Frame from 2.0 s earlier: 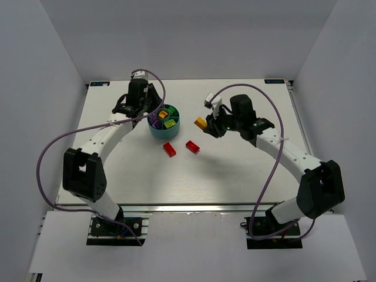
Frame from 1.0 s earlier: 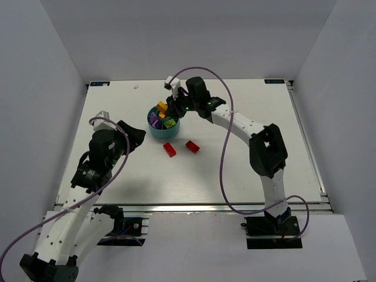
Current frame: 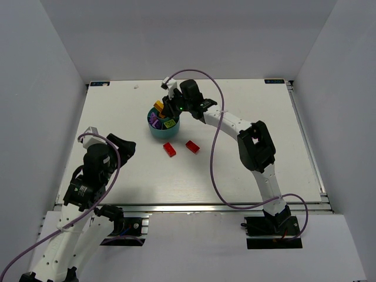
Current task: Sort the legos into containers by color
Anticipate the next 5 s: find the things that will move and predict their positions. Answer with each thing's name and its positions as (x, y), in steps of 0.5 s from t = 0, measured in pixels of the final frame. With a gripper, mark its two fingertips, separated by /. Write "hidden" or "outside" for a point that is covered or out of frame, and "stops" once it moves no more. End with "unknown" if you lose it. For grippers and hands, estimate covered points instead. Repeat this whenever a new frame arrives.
red lego brick: (169, 149) (169, 149) (169, 149) (169, 149) (169, 149) (169, 149) (169, 149) hidden (155, 168) stops
robot's left gripper: (123, 151)/(134, 142) (123, 152)/(133, 143) (123, 153)/(134, 142) (135, 150)/(137, 148) (148, 154)/(157, 146) (163, 152)/(175, 144) (166, 153)/(177, 147) (164, 154)/(170, 151) (150, 169)/(159, 165) (145, 169)/(155, 162) (145, 166)/(155, 161)
robot's right gripper: (162, 113)/(165, 109) (161, 113)/(166, 108) (159, 114)/(167, 105) (173, 112)/(173, 112) (184, 136)/(185, 131) (196, 129)/(199, 123) (203, 125)/(207, 120) stops

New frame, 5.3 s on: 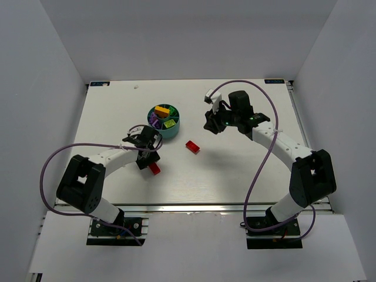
red lego brick: (153, 167) (148, 149) (141, 110) (145, 94) (151, 95) (152, 100) (154, 103) (154, 105) (155, 109) (156, 112) (156, 112)
robot's left gripper: (146, 165)/(155, 161) (145, 155)/(151, 152) (126, 92)/(132, 90) (145, 90)/(150, 90) (148, 90)/(152, 90) (150, 95)/(154, 95) (151, 99)/(156, 99) (150, 101)/(156, 101) (146, 98)/(154, 97) (133, 94)/(134, 94) (116, 129)/(126, 121)
robot's right gripper: (204, 127)/(208, 121) (205, 125)/(209, 120) (207, 120)/(207, 120) (206, 116)/(206, 116) (207, 116)/(207, 116) (207, 116)/(207, 116) (208, 116)/(208, 116) (208, 116)/(208, 116) (208, 115)/(208, 115) (201, 131)/(207, 119) (188, 149)/(195, 137)

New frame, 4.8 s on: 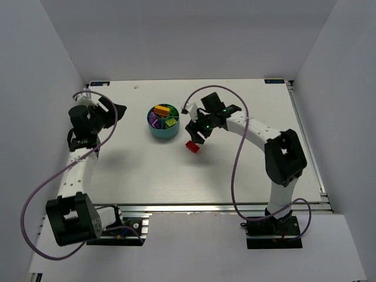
red lego brick: (156, 112) (156, 112) (156, 112) (156, 112) (156, 112) (156, 112) (156, 112) (157, 114) (159, 117) (160, 123) (162, 125)
red lego brick: (193, 147) (193, 147) (192, 149) (188, 135) (182, 117) (185, 113) (187, 110) (188, 110) (187, 110) (174, 117) (167, 125)
robot's left gripper: (116, 113)/(125, 107) (114, 132)/(124, 124) (116, 139)/(126, 130) (120, 135)/(127, 126) (130, 117)/(132, 114) (140, 116)/(142, 113) (145, 118)/(148, 115) (146, 122)/(148, 119) (152, 128)/(154, 125) (139, 124)/(144, 120) (123, 142)/(130, 134)
robot's right gripper: (193, 142)/(199, 131) (189, 149)/(195, 140) (191, 150)/(193, 145) (183, 128)/(185, 122) (181, 117)/(184, 111) (186, 113)/(189, 107) (187, 111)/(191, 106) (188, 112)/(192, 106) (187, 112)/(190, 107) (172, 120)/(176, 115) (167, 128)/(170, 123)

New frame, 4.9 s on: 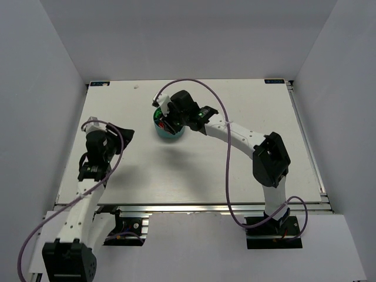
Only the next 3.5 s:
robot's left gripper: (126, 138)/(132, 130) (121, 156)/(128, 147) (120, 159)/(127, 150) (120, 161)/(127, 152) (119, 161)/(129, 149) (122, 143)/(133, 134) (128, 132)/(139, 125) (127, 132)/(138, 126)
robot's right gripper: (165, 128)/(169, 123) (168, 124)/(171, 118) (168, 126)/(171, 120) (167, 128)/(172, 118) (167, 128)/(176, 112) (225, 99)/(241, 89) (241, 123)/(258, 117) (243, 123)/(261, 118)

